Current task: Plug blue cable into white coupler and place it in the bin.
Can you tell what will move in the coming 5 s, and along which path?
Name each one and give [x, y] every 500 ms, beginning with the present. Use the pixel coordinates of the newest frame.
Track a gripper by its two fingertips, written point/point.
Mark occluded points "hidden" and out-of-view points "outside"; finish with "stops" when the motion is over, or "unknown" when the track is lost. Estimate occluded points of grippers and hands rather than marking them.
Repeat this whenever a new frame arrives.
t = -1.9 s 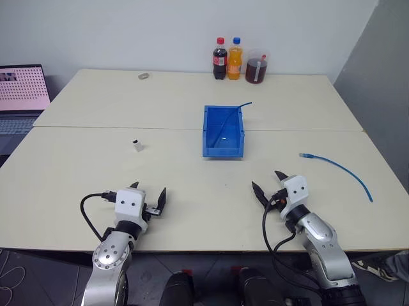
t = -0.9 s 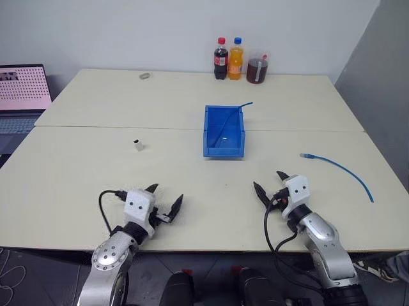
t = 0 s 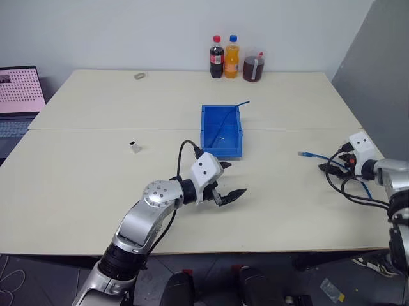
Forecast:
blue ethernet cable: [342, 169] [339, 171] [327, 180] [260, 186] [244, 187] [244, 187] [244, 187] [246, 188] [255, 184] [262, 178] [267, 174]
white coupler: [135, 147] [135, 147] [132, 148] [134, 147] [138, 146] [143, 144] [146, 143] [146, 144] [143, 145] stops
left gripper: [232, 164]/[247, 189] [231, 171]/[246, 197] [212, 196]/[223, 225] [177, 194]/[189, 218] [178, 189]/[189, 210] [189, 185]/[197, 205] [201, 184]/[206, 200] [203, 190]/[206, 198] [209, 189]/[211, 194] [215, 186]/[216, 190] [217, 185]/[218, 189]
right gripper: [318, 166]/[338, 156] [322, 167]/[328, 163] [315, 175]/[317, 171] [248, 184]/[249, 181] [231, 193]/[233, 184] [230, 202]/[234, 185] [229, 207]/[234, 184] [224, 210]/[231, 187] [221, 211]/[230, 191] [219, 197]/[228, 181] [219, 187]/[225, 178]

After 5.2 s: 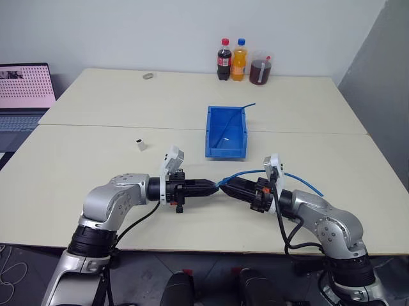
blue ethernet cable: [268, 173] [274, 173] [269, 177] [273, 172] [275, 168] [276, 168] [277, 168] [277, 168] [285, 171] [285, 172] [277, 173]
white coupler: [141, 145] [141, 145] [138, 146] [141, 144] [142, 143] hidden hidden hidden [170, 155] [182, 165] [202, 183]
left gripper: [218, 185]/[219, 189] [219, 185]/[220, 189] [203, 194]/[207, 209] [164, 173]/[180, 184] [127, 150]/[155, 153] [131, 144]/[156, 146] [134, 140]/[155, 140] [135, 140]/[150, 140] [154, 149]/[164, 150] [180, 163]/[187, 169] [202, 179]/[207, 189]
right gripper: [219, 185]/[223, 179] [224, 184]/[226, 180] [220, 191]/[222, 186] [225, 183]/[227, 179] [228, 177]/[229, 173] [228, 177]/[230, 173] [229, 177]/[231, 173] [230, 177]/[232, 173] [235, 179]/[237, 175] [235, 184]/[237, 179] [229, 190]/[231, 184]

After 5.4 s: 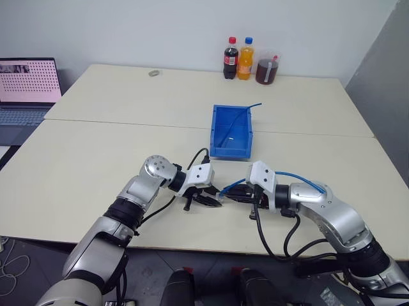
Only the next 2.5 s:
blue ethernet cable: [270, 173] [270, 173] [267, 173] [261, 170] [262, 171] [282, 125]
white coupler: [218, 197] [219, 197] [220, 198] [219, 200] [219, 201] [226, 150]
left gripper: [220, 192]/[222, 205] [221, 193]/[222, 205] [222, 193]/[224, 205] [221, 194]/[222, 207] [221, 193]/[221, 212] [198, 148]/[210, 170]
right gripper: [224, 194]/[226, 189] [224, 194]/[226, 188] [224, 195]/[226, 189] [222, 195]/[224, 190] [224, 194]/[226, 189] [233, 142]/[235, 138]

